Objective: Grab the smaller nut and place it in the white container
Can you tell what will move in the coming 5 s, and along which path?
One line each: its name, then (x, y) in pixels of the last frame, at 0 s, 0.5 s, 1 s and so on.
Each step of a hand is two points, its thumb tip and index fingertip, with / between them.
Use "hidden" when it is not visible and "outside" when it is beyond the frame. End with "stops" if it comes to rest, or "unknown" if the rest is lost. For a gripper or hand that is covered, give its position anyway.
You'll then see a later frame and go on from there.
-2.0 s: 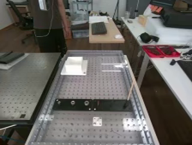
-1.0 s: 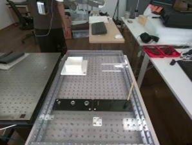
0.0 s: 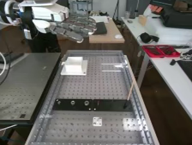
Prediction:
five-fingered robot hand: (80, 30)/(95, 22) (72, 48)/(86, 44) (64, 65)/(78, 63) (62, 77)/(75, 81) (63, 84)/(75, 90) (64, 89)/(75, 97) (63, 92)/(73, 101) (63, 95)/(71, 104) (62, 98)/(69, 107) (62, 101)/(68, 108) (63, 100)/(66, 106)
human hand, in black glove on the left: outside (44, 3)/(50, 4) (49, 11)/(55, 13) (45, 15)/(50, 18) (44, 19)/(48, 22) (43, 21)/(48, 25) (43, 22)/(47, 26) (43, 23)/(47, 27) (44, 25)/(47, 29) stops

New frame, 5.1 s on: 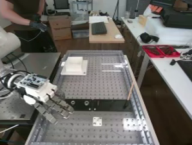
five-fingered robot hand: (63, 100)/(65, 106) (64, 101)/(64, 106) (64, 101)/(64, 105) (64, 101)/(63, 105) (63, 101)/(62, 105) (63, 101)/(61, 105) (63, 101)/(61, 105) stops

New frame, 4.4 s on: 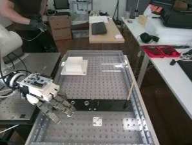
five-fingered robot hand: (62, 101)/(60, 104) (62, 101)/(60, 104) (62, 101)/(60, 104) (62, 101)/(60, 104) (63, 100)/(60, 103) (62, 94)/(60, 97) (62, 83)/(60, 86) (65, 70)/(63, 72) (68, 61)/(66, 62) (71, 58)/(69, 59) (73, 60)/(75, 61)
human hand, in black glove on the left: (45, 25)/(47, 29) (45, 25)/(47, 29) (45, 26)/(48, 29) (45, 26)/(48, 29) (45, 24)/(48, 28) (46, 20)/(49, 23) (48, 14)/(52, 16) (51, 12)/(56, 13) (54, 12)/(59, 14) (54, 12)/(60, 14) (55, 13)/(60, 15)

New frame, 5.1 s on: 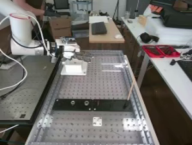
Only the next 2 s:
five-fingered robot hand: (73, 61)/(77, 61) (78, 46)/(90, 42) (82, 29)/(100, 23) (84, 15)/(106, 9) (87, 14)/(109, 7)

